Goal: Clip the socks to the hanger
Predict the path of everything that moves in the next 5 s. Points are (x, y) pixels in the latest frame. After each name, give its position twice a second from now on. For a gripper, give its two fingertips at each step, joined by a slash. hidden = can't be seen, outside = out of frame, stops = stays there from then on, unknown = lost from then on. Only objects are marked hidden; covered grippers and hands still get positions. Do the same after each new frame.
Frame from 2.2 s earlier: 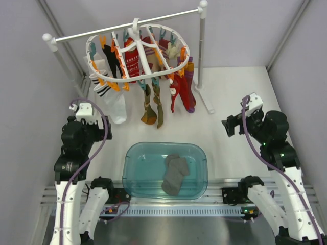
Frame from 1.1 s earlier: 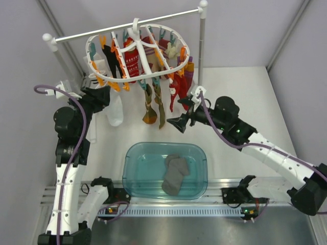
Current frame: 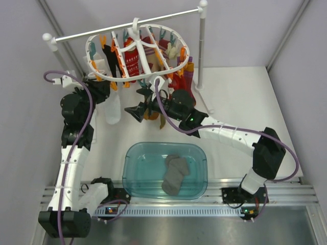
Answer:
robot's left gripper: (103, 82)/(108, 80) (108, 81)/(109, 81) (111, 85)/(111, 85) (113, 86)/(113, 86) (115, 88)/(115, 88) (115, 89)/(115, 89) (115, 89)/(115, 89) (115, 89)/(115, 89) (115, 89)/(115, 89) (109, 94)/(119, 91) (117, 95)/(124, 94)
robot's right gripper: (125, 108)/(136, 91) (120, 100)/(131, 85) (117, 101)/(127, 86) (118, 98)/(128, 83) (119, 98)/(125, 87) (127, 111)/(134, 99) (124, 116)/(130, 105) (119, 107)/(125, 96) (119, 96)/(121, 93) (121, 94)/(122, 92) (120, 97)/(121, 95)

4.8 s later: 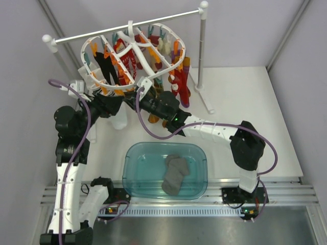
gray sock: (174, 177) (174, 177) (174, 177) (174, 177) (174, 177) (174, 177) (174, 177) (172, 174) (167, 167) (158, 159) (151, 153)
gray sock: (174, 172) (174, 172) (174, 172) (174, 172) (174, 172) (174, 172) (174, 172) (172, 170) (169, 165) (162, 159) (158, 157)
robot's left gripper: (114, 96)/(123, 95) (116, 94)/(123, 92) (116, 91)/(122, 89) (118, 90)/(122, 88) (117, 88)/(118, 87) stops
robot's right gripper: (120, 96)/(121, 94) (120, 97)/(121, 95) (120, 96)/(121, 94) (120, 96)/(121, 94) (121, 108)/(126, 98) (139, 131)/(146, 111) (176, 165)/(174, 150) (177, 189)/(168, 177) (167, 177)/(167, 176) (160, 159)/(159, 158) (142, 142)/(142, 142)

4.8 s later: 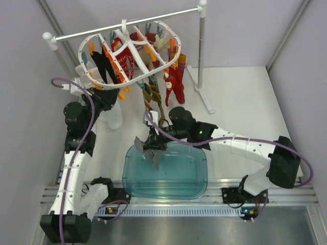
gray sock: (148, 152) (158, 156) (166, 159) (166, 159) (166, 159) (166, 159) (164, 159) (151, 156) (153, 133) (145, 121) (134, 114)
gray sock: (154, 156) (167, 158) (178, 161) stops
robot's right gripper: (143, 147)/(143, 146) (166, 150)/(167, 150) (172, 150)/(179, 148) (167, 155)/(168, 144) (160, 172)/(158, 163) (158, 168)/(156, 159) (156, 166)/(154, 157) (149, 156)/(149, 155) (145, 122)/(145, 121) (136, 112)/(137, 111) (129, 102)/(129, 101)

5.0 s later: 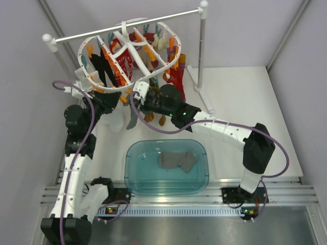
gray sock: (133, 113) (134, 114) (134, 115) (134, 112) (137, 115) (136, 114) (131, 111) (128, 112) (118, 109) (117, 110) (114, 106)
robot's left gripper: (118, 92)/(120, 92) (118, 93)/(120, 92) (115, 96)/(122, 93) (112, 100)/(119, 96) (113, 101)/(120, 98) (116, 104)/(123, 104) (124, 109)/(130, 111) (121, 98)/(125, 99) (121, 92)/(125, 92) (112, 87)/(116, 86) (111, 86)/(114, 85)
robot's right gripper: (129, 102)/(129, 101) (128, 101)/(128, 101) (126, 100)/(127, 98) (137, 114)/(140, 106) (167, 145)/(167, 129) (156, 119)/(160, 105) (135, 93)/(141, 81) (130, 94)/(135, 83) (123, 95)/(127, 84) (121, 95)/(125, 86) (121, 95)/(125, 86)

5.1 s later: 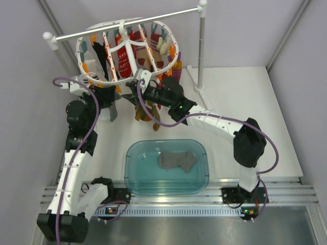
white oval clip hanger: (127, 52) (128, 52) (126, 54) (126, 54) (126, 54) (124, 55) (119, 57) (123, 58) stops
gray sock: (113, 106) (116, 108) (113, 109) (116, 108) (114, 108) (115, 109) (113, 110) (116, 114) (115, 117) (116, 115) (113, 113)
robot's left gripper: (111, 86)/(114, 85) (110, 86)/(113, 85) (110, 89)/(114, 88) (110, 88)/(113, 88) (111, 85)/(114, 85) (113, 86)/(113, 86) (113, 89)/(113, 89) (114, 93)/(117, 92) (114, 92)/(119, 91) (113, 93)/(118, 91) (107, 96)/(115, 92)
robot's right gripper: (121, 95)/(125, 86) (121, 95)/(125, 86) (121, 95)/(125, 86) (121, 95)/(125, 86) (121, 95)/(125, 86) (119, 97)/(123, 87) (117, 97)/(120, 88) (118, 92)/(119, 91) (118, 94)/(118, 93) stops

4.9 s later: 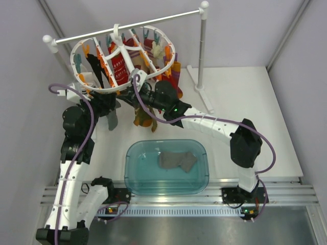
gray sock: (178, 161) (178, 161) (178, 161) (178, 161) (178, 161) (178, 161) (177, 160) (159, 156) (152, 159) (161, 169) (166, 174)
robot's left gripper: (107, 96)/(115, 93) (110, 94)/(116, 91) (110, 91)/(116, 88) (113, 88)/(113, 88) (111, 88)/(111, 88) (111, 89)/(111, 89) stops
robot's right gripper: (117, 95)/(118, 94) (117, 95)/(117, 94) (116, 94)/(117, 93) (117, 94)/(118, 92) (129, 127)/(133, 107) (165, 161)/(165, 148) (161, 170)/(162, 160) (153, 160)/(153, 159) (144, 142)/(144, 141) (169, 160)/(169, 160) (174, 168)/(175, 157)

